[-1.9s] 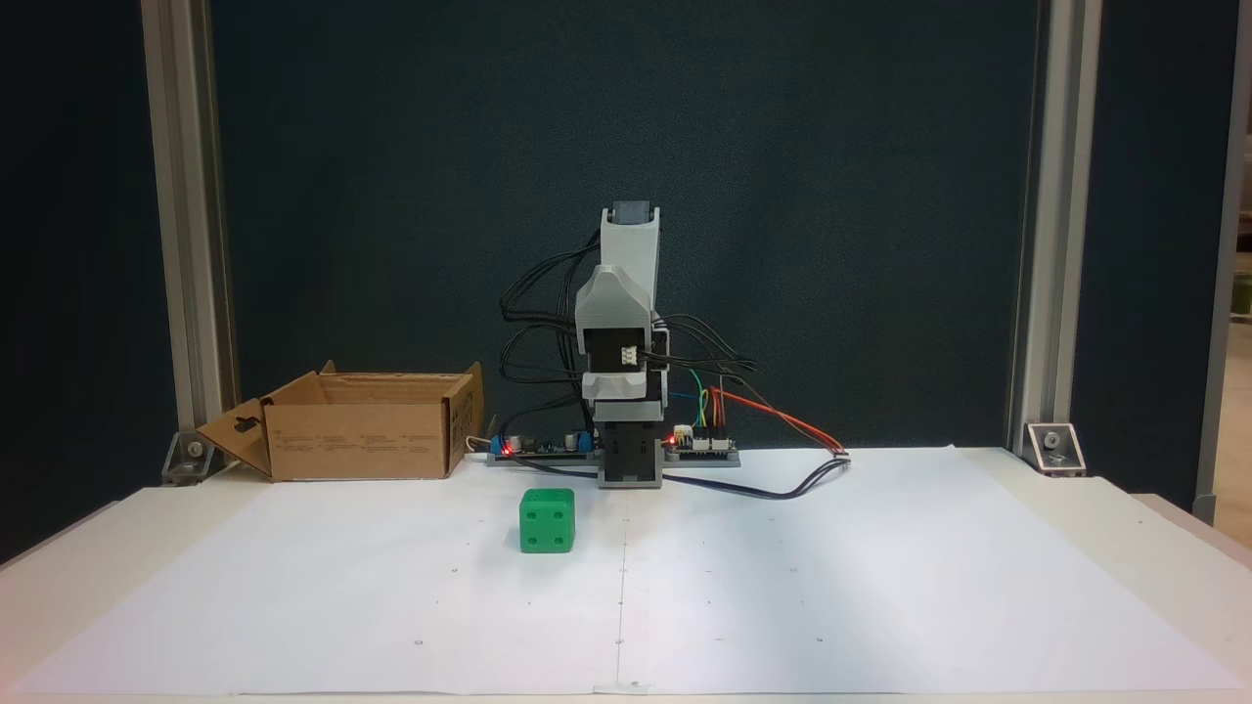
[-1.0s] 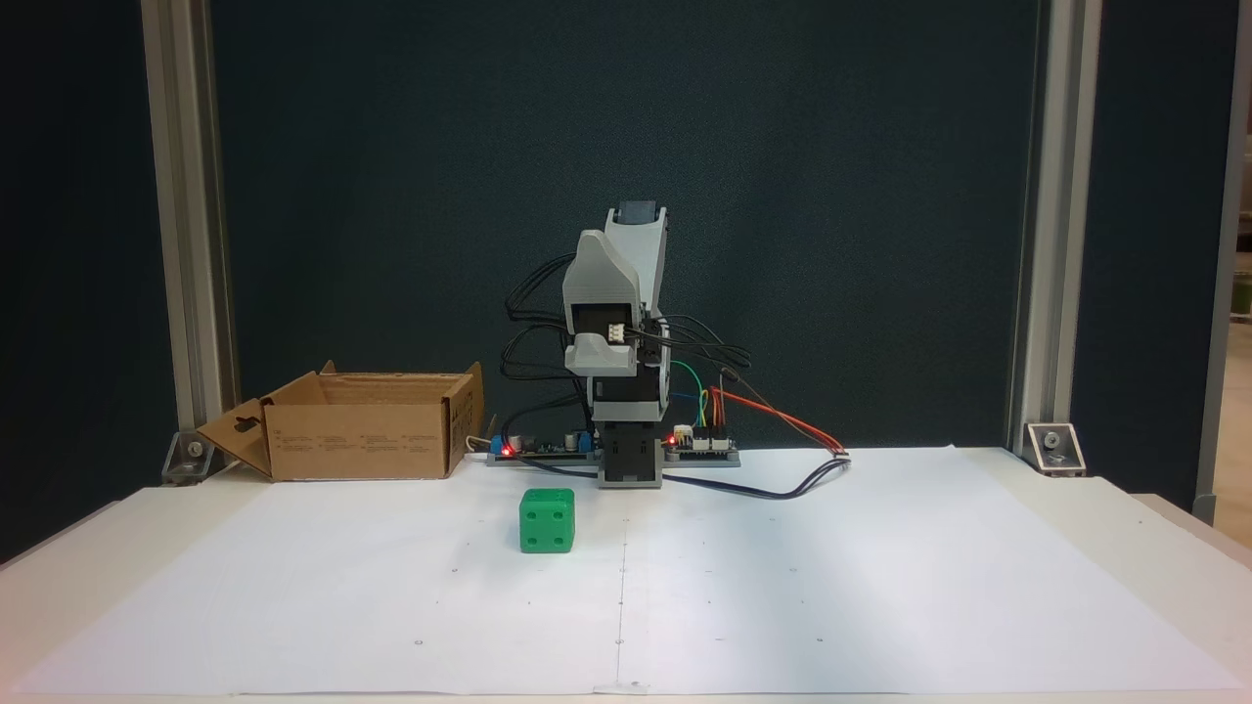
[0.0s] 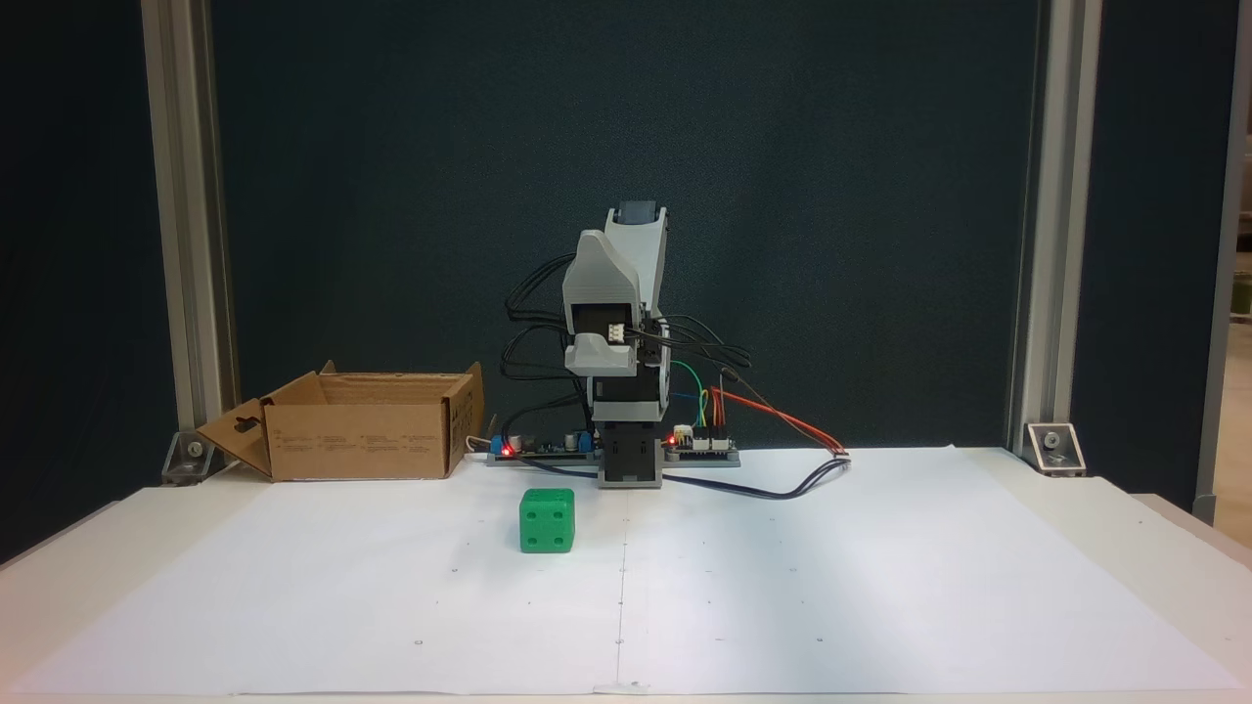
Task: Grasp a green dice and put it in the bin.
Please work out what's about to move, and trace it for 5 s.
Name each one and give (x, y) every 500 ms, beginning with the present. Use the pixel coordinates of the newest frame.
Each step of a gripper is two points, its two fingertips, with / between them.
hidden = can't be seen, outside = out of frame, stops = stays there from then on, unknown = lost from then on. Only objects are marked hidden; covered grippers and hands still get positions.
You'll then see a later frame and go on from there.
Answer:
grey robot gripper: (591, 233)/(593, 350) (591, 233)/(593, 350) (589, 233)/(591, 350) (589, 233)/(591, 350) (574, 229)/(581, 354) (563, 306)/(582, 404) (573, 357)/(595, 402) (587, 421)/(596, 412) (550, 432)/(565, 426) (558, 448)/(569, 438) (550, 501)/(561, 487)

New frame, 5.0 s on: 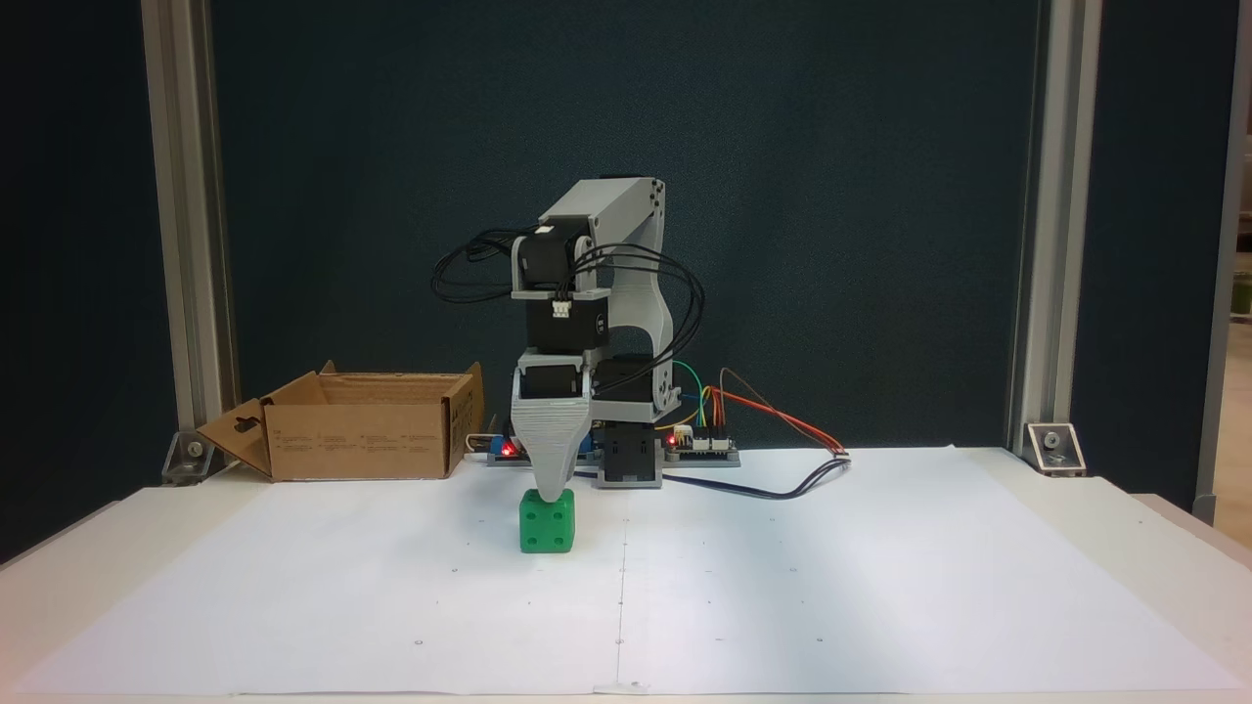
green dice: (548, 520) (548, 520) (548, 520) (548, 520) (548, 520) (548, 520) (543, 459) (500, 363) (409, 359) (379, 392) hidden
grey robot gripper: (550, 501)/(561, 487) (550, 520)/(561, 505) (536, 524)/(552, 508) (532, 528)/(550, 512) (534, 544)/(550, 525) (536, 549)/(550, 530) (530, 484)/(545, 469) (469, 381)/(509, 375) (377, 366)/(433, 372) (340, 369)/(410, 382) (396, 349)/(457, 384)

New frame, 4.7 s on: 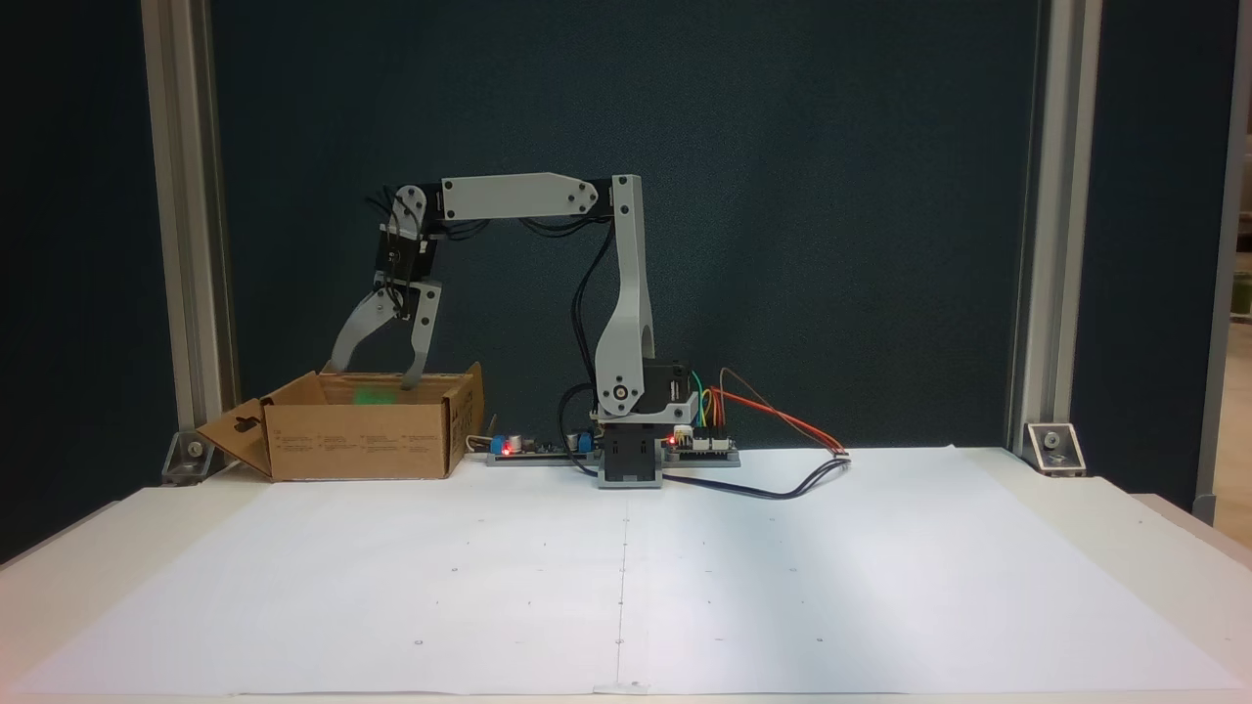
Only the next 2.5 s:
grey robot gripper: (331, 370)/(407, 385) (439, 335)/(490, 384) (547, 300)/(574, 382) (613, 278)/(625, 385) (613, 281)/(626, 399) (617, 296)/(625, 413)

